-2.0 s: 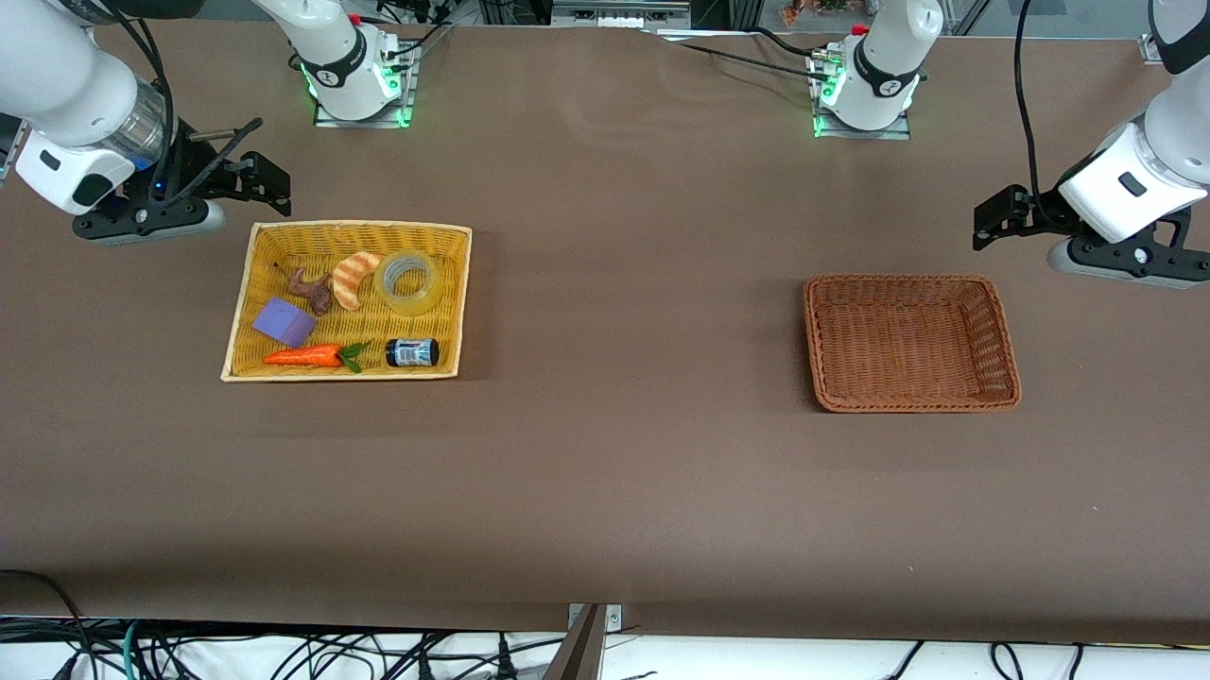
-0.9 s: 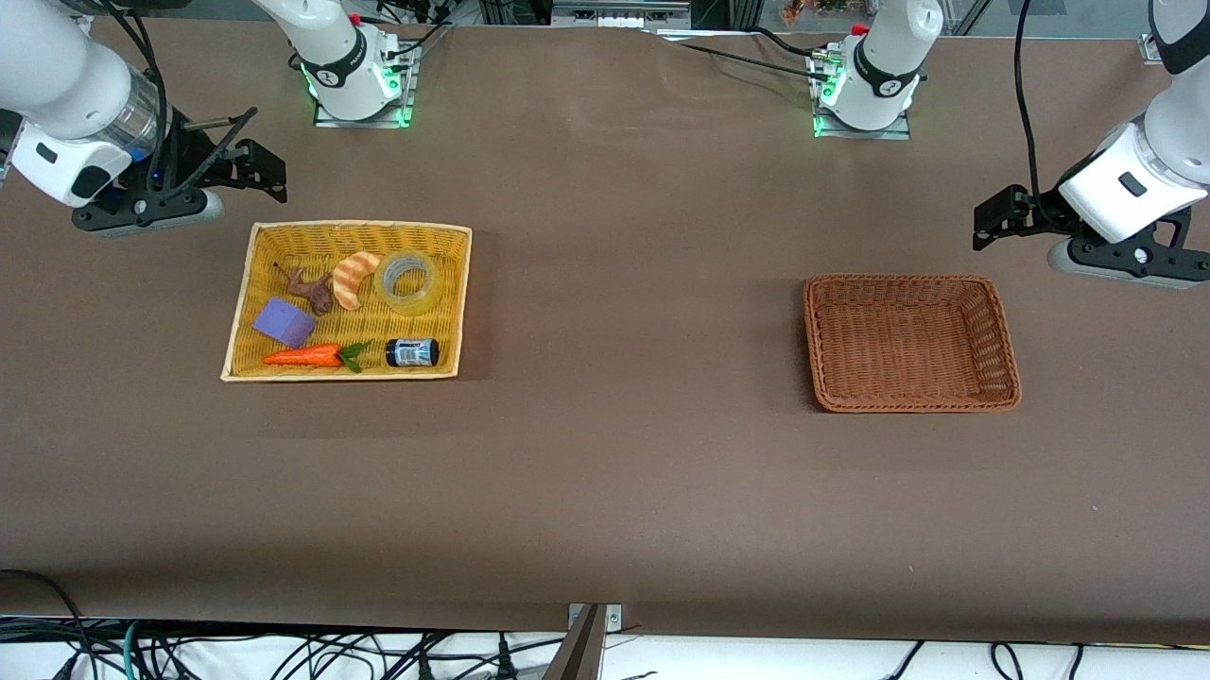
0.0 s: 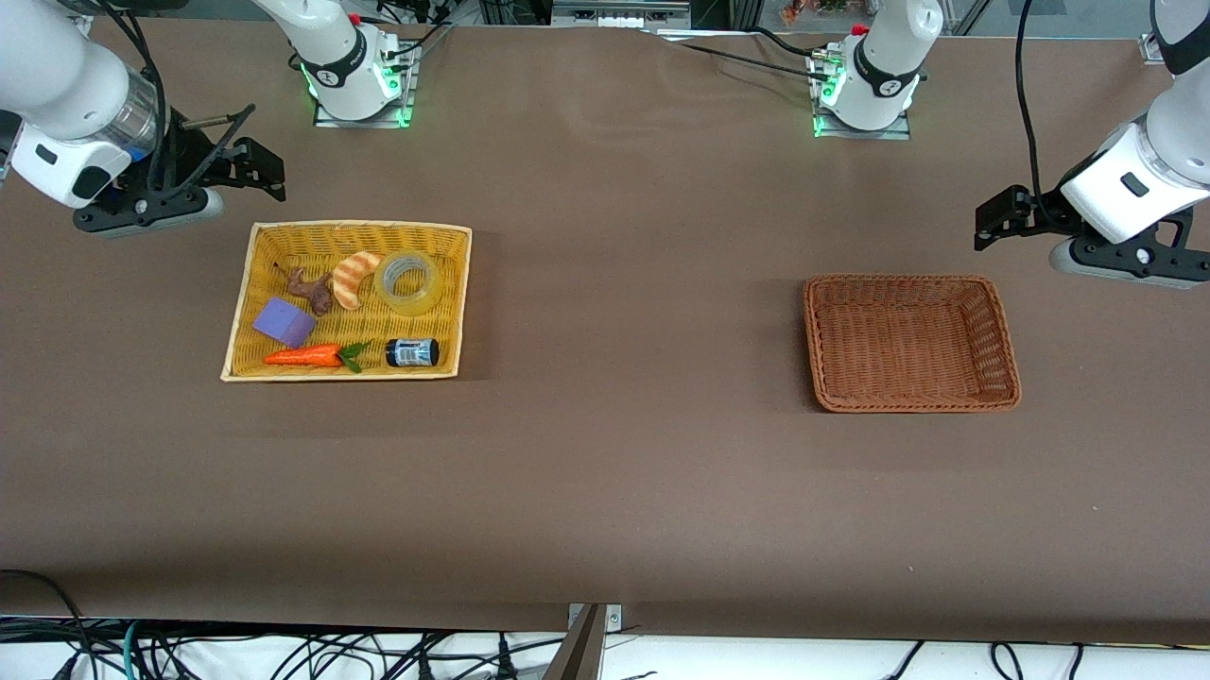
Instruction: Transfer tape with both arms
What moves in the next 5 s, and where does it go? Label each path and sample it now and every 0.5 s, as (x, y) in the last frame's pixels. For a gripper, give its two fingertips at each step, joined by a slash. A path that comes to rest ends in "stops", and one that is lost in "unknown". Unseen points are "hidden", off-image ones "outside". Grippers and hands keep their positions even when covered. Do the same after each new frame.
yellow tape roll: (406, 281) (406, 281) (406, 281) (406, 281) (406, 281) (406, 281) (406, 281) (406, 281) (401, 292) (458, 291) (629, 268)
robot's right gripper: (207, 207)/(277, 193) (206, 207)/(276, 193) (205, 207)/(274, 193) (205, 207)/(274, 194) (254, 254)/(315, 243) (307, 293)/(360, 283) (346, 301)/(393, 290) (359, 298)/(396, 290) (367, 300)/(378, 298) (411, 293)/(424, 292) (599, 267)/(611, 267)

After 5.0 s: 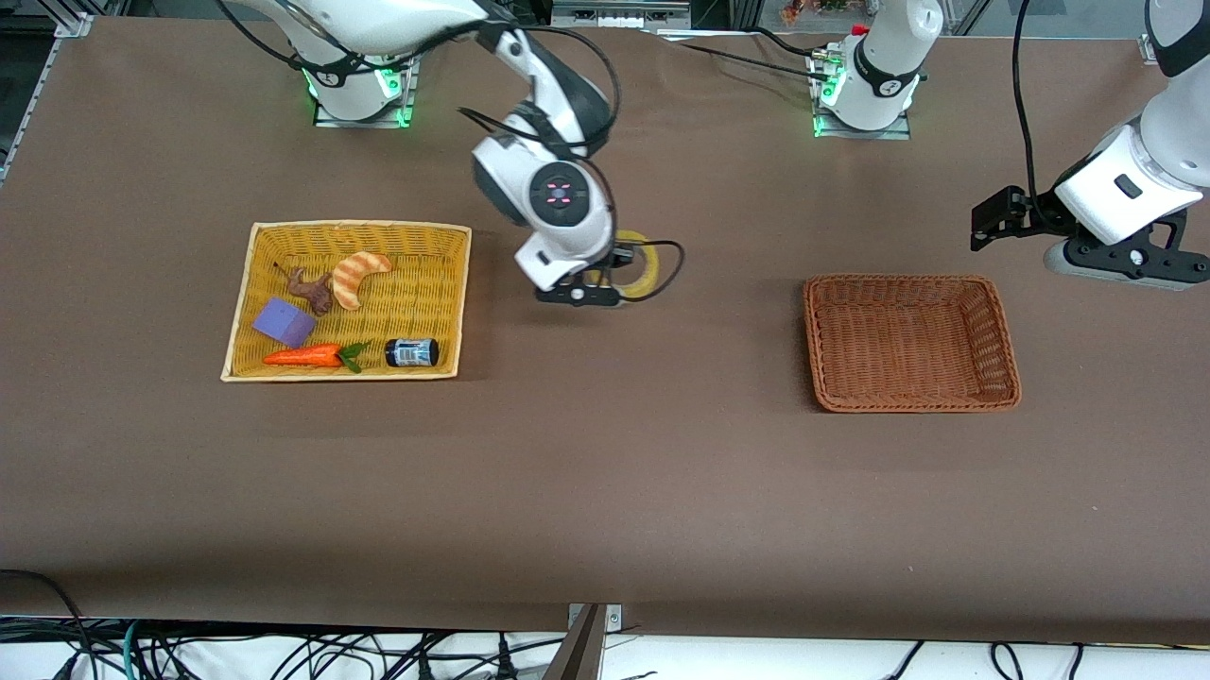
yellow tape roll: (628, 266) (647, 294) (648, 297) (648, 297) (648, 297) (648, 297) (648, 297) (648, 297) (715, 302) (781, 308) (859, 333)
robot's left gripper: (976, 243)/(1049, 255) (976, 243)/(1050, 255) (976, 243)/(1050, 255) (960, 243)/(1033, 256) (840, 213)/(902, 240) (711, 283)/(764, 304) (662, 295)/(709, 315) (648, 291)/(691, 311) (663, 300)/(678, 309) (762, 307)/(775, 312) (899, 344)/(911, 350)
robot's right gripper: (593, 266)/(605, 267) (623, 287)/(642, 290) (607, 288)/(650, 296) (412, 294)/(476, 293) (216, 240)/(285, 226) (193, 238)/(262, 223) stops

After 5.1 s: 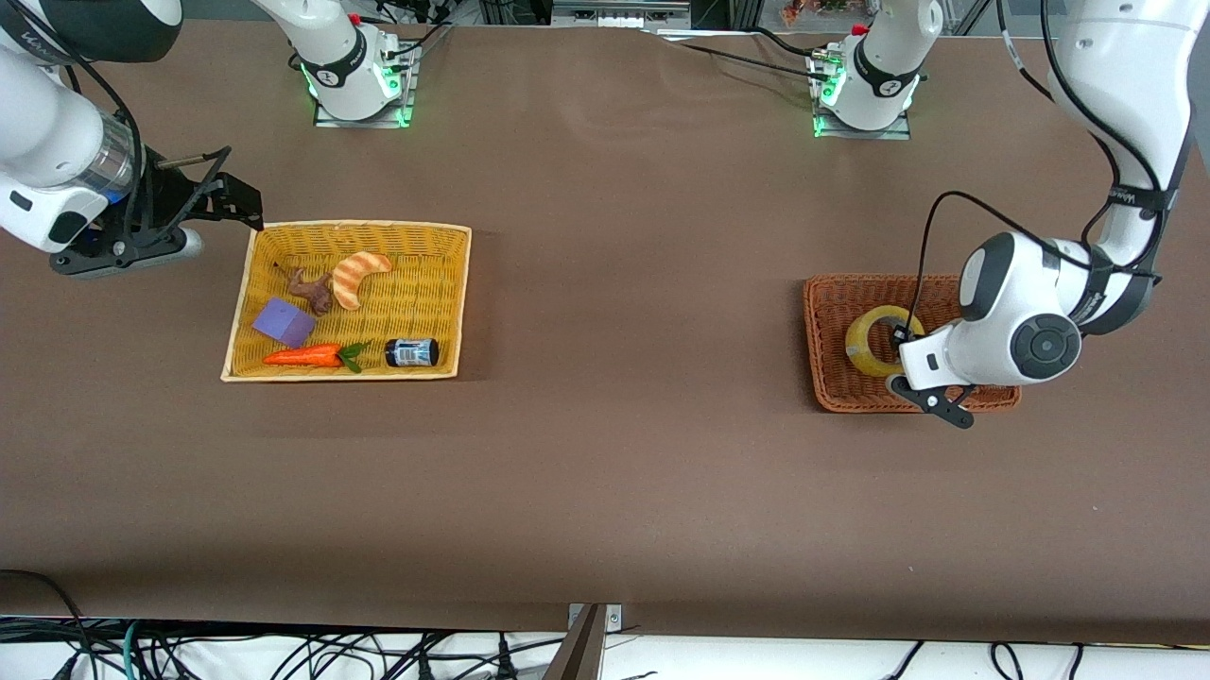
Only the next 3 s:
robot's left gripper: (901, 351)/(912, 357) (890, 338)/(930, 363) (939, 289)/(1000, 318) (987, 277)/(1061, 280) (974, 251)/(1045, 252) stops

